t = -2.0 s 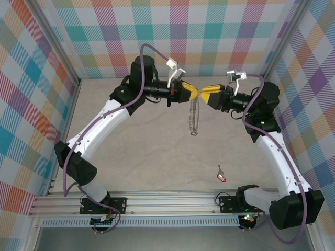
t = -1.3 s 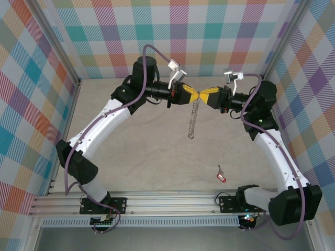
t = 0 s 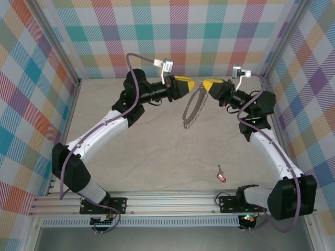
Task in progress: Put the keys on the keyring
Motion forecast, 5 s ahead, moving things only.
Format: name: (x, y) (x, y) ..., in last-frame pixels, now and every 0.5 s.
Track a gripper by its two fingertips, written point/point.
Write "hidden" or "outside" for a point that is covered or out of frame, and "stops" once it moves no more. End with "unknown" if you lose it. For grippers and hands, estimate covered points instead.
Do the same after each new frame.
large metal keyring: (195, 106) (196, 104) (197, 104) (198, 102) (198, 101) (197, 103) (199, 101) (199, 105) (199, 111) (199, 112) (198, 116)
robot's left gripper: (191, 80)/(194, 83) (194, 77)/(196, 79) (195, 78)/(197, 80) (195, 77)/(197, 80) (196, 77)/(197, 80) (198, 79)/(199, 81) (199, 81)/(200, 83) (201, 84)/(202, 84) (200, 91)/(200, 91) (200, 94)/(200, 94) (201, 95)/(201, 95)
robot's right gripper: (205, 82)/(205, 81) (205, 79)/(205, 79) (205, 79)/(205, 79) (204, 79)/(204, 79) (204, 79)/(204, 79) (204, 79)/(204, 79) (204, 79)/(204, 79) (204, 81)/(204, 79) (209, 88)/(210, 85) (206, 96)/(206, 93) (204, 95)/(205, 94)

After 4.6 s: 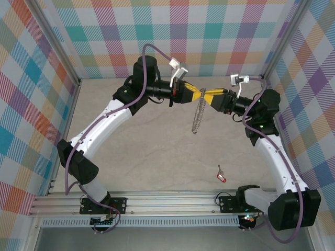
large metal keyring: (199, 111) (198, 117) (199, 111) (199, 105) (200, 101) (200, 101) (200, 101) (201, 101) (201, 102) (202, 105) (199, 109)
robot's left gripper: (200, 94)/(200, 95) (201, 95)/(201, 95) (201, 93)/(201, 94) (190, 81)/(194, 83) (194, 73)/(194, 74) (198, 78)/(199, 79) (202, 82)/(202, 83) (204, 80)/(204, 82) (205, 81)/(206, 82) (206, 83)/(206, 83) (193, 96)/(193, 96)
robot's right gripper: (205, 96)/(206, 93) (204, 95)/(204, 94) (203, 94)/(203, 94) (205, 87)/(205, 87) (208, 81)/(208, 81) (208, 80)/(208, 80) (208, 80)/(208, 80) (208, 80)/(208, 80) (208, 80)/(208, 80) (208, 82)/(209, 79) (212, 107)/(217, 112)

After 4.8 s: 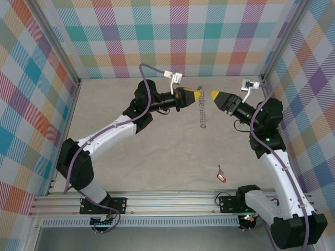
large metal keyring: (202, 107) (194, 112) (186, 118) (187, 116) (190, 123) (190, 124) (189, 123) (189, 122) (188, 122) (186, 122) (188, 115)
key with red tag: (221, 175) (221, 175) (221, 175) (221, 175) (221, 175) (221, 175) (216, 168) (211, 159) (203, 145) (198, 118) (199, 109)
robot's left gripper: (199, 93)/(199, 93) (189, 98)/(189, 98) (187, 104)/(187, 104) (187, 104)/(187, 104) (187, 106)/(187, 106) (187, 106)/(187, 106) (187, 106)/(187, 106) (188, 106)/(188, 106) (188, 108)/(188, 108) (184, 106)/(184, 106) (187, 102)/(187, 102)
robot's right gripper: (212, 92)/(217, 93) (214, 139)/(220, 146) (216, 163)/(224, 169) (217, 170)/(223, 175) (217, 170)/(222, 174) (217, 170)/(220, 173) (218, 172)/(221, 175) (219, 173)/(219, 173) (207, 141)/(207, 141) (200, 110)/(201, 110) (202, 103)/(202, 103)

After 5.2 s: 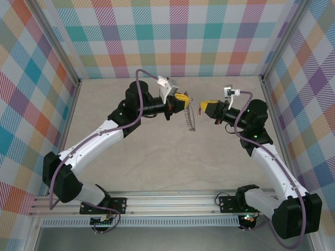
large metal keyring: (189, 112) (192, 115) (195, 117) (195, 115) (193, 119) (193, 117) (195, 114) (194, 118) (194, 115) (195, 111) (196, 112)
robot's left gripper: (189, 100)/(189, 100) (194, 101)/(194, 101) (195, 102)/(195, 102) (196, 103)/(196, 103) (196, 103)/(196, 103) (196, 102)/(196, 103) (195, 102)/(195, 102) (194, 102)/(194, 102) (195, 100)/(195, 100) (195, 98)/(195, 98) (196, 95)/(197, 95)
robot's right gripper: (201, 103)/(202, 103) (202, 101)/(202, 100) (199, 102)/(200, 101) (198, 101)/(198, 101) (199, 100)/(199, 99) (200, 100)/(201, 100) (201, 101)/(201, 101) (199, 102)/(199, 102) (198, 105)/(199, 103) (206, 100)/(209, 97) (206, 93)/(207, 91)

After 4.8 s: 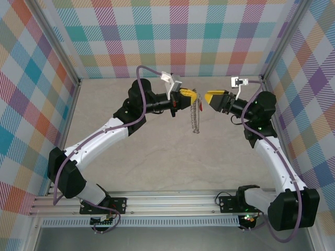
large metal keyring: (195, 111) (197, 113) (196, 113) (196, 117) (195, 118) (194, 120) (194, 122) (195, 122) (195, 123) (199, 123) (197, 118)
key with red tag: (200, 104) (201, 103) (201, 102) (202, 104) (202, 110) (202, 112) (202, 113) (201, 113) (201, 112) (203, 112) (204, 107)
robot's left gripper: (196, 95)/(196, 95) (197, 94)/(197, 95) (198, 95)/(198, 95) (199, 95)/(199, 95) (191, 93)/(194, 98) (190, 96)/(191, 99) (193, 103)/(194, 105) (195, 104)/(195, 107) (197, 105)/(197, 107) (199, 105)/(199, 105) (200, 100)/(200, 100)
robot's right gripper: (206, 95)/(208, 93) (205, 92)/(205, 90) (202, 94)/(202, 92) (201, 95)/(201, 95) (200, 99)/(200, 99) (200, 101)/(200, 101) (199, 103)/(199, 103) (198, 102)/(198, 102) (198, 102)/(198, 102) (198, 102)/(200, 98) (209, 103)/(212, 98)

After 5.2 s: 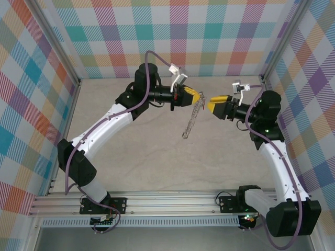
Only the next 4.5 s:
large metal keyring: (194, 115) (197, 106) (197, 108) (198, 107) (198, 105) (199, 105) (197, 109) (196, 110) (196, 107) (196, 105)
robot's right gripper: (208, 104)/(211, 100) (204, 105)/(205, 100) (201, 102)/(202, 100) (202, 104)/(203, 104) (196, 107)/(197, 107) (203, 113)/(206, 109) (205, 98)/(207, 96) (203, 93)/(204, 91) (202, 93)/(203, 92) (202, 92)/(202, 92)

